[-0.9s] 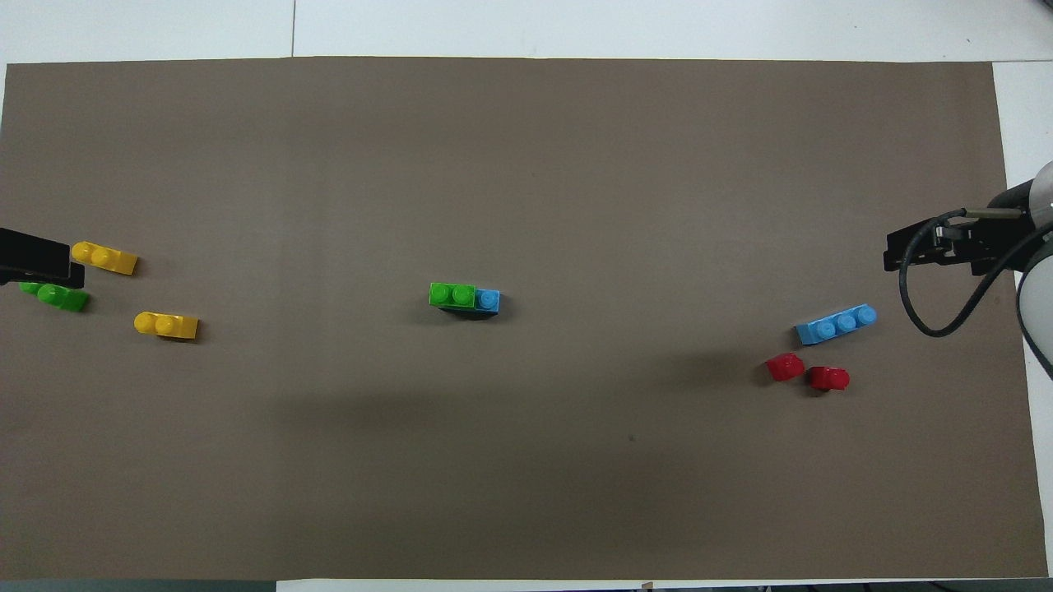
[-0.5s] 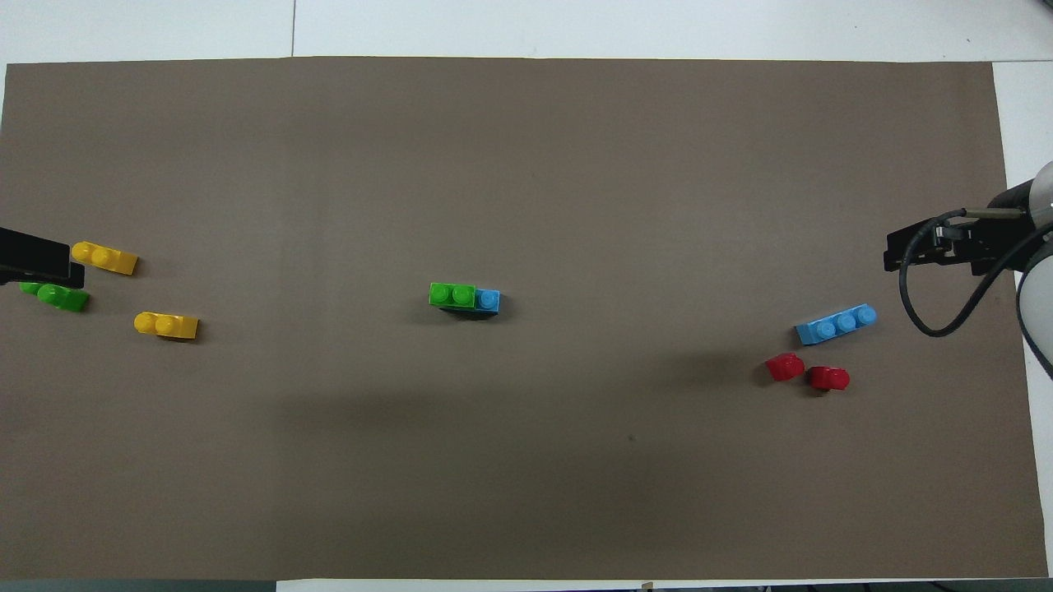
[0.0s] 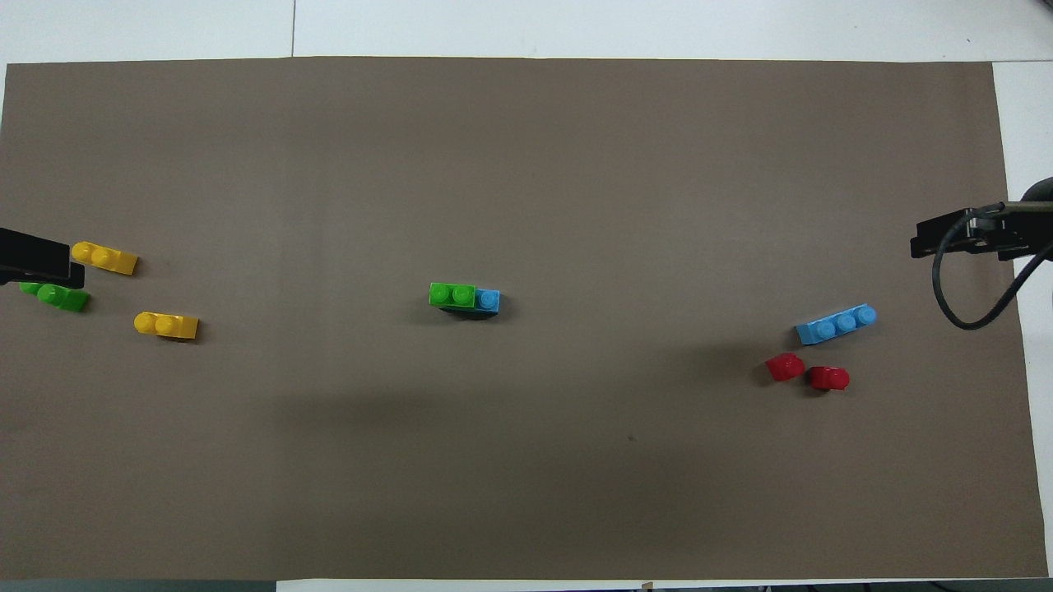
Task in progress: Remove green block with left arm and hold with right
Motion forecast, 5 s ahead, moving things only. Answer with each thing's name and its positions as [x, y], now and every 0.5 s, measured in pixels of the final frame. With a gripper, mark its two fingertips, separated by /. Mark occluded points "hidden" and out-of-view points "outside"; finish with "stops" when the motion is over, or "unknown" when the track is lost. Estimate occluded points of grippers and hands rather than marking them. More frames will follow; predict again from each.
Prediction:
robot's left gripper: [72, 275]/outside [72, 275]/outside [72, 275]/outside [123, 273]/[33, 300] [277, 256]/[229, 323] [384, 248]/[375, 319] [402, 249]/[409, 314] [409, 249]/[419, 312] [429, 257]/[439, 317] [431, 261]/[440, 316] [438, 279]/[440, 301]
robot's right gripper: [993, 250]/[912, 241] [859, 272]/[805, 217] [689, 274]/[673, 203] [598, 279]/[597, 211] [536, 304]/[536, 242] [519, 319]/[518, 259] [496, 323]/[498, 265] [496, 322]/[498, 270] [489, 309]/[490, 288] stops

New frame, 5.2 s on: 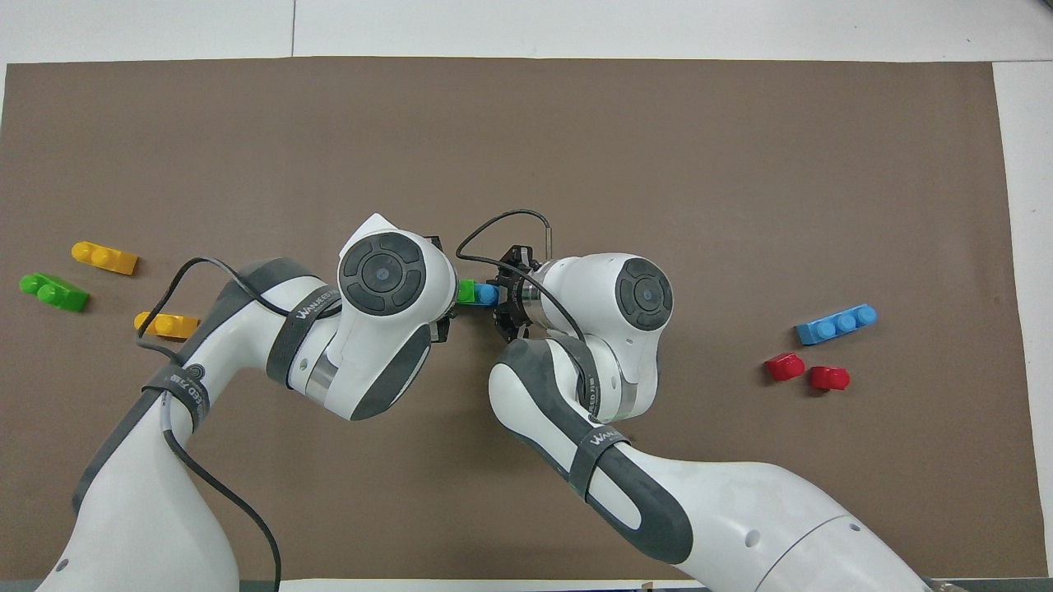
green block: [451, 291] [433, 290] [334, 276] [203, 262] [163, 252] [197, 238] [211, 235] stops
blue block: [469, 294] [470, 291] [514, 245] [724, 209] [791, 250] [771, 256] stops
robot's left gripper: [438, 279]/[440, 301] [422, 278]/[423, 302] [324, 263]/[322, 288] [195, 244]/[188, 267] [155, 232]/[146, 254] [191, 217]/[180, 236] [206, 216]/[196, 234] [211, 191]/[187, 232] [190, 181]/[137, 221] [126, 222]/[41, 236] [112, 255]/[19, 264]
robot's right gripper: [490, 304]/[491, 283] [488, 305]/[489, 283] [522, 265]/[522, 243] [748, 216]/[744, 192] [809, 257]/[804, 236] [789, 262]/[785, 242] [786, 275]/[777, 228] [851, 254]/[822, 196] [959, 263]/[889, 236] [1008, 278]/[918, 271] [1009, 276]/[919, 270]

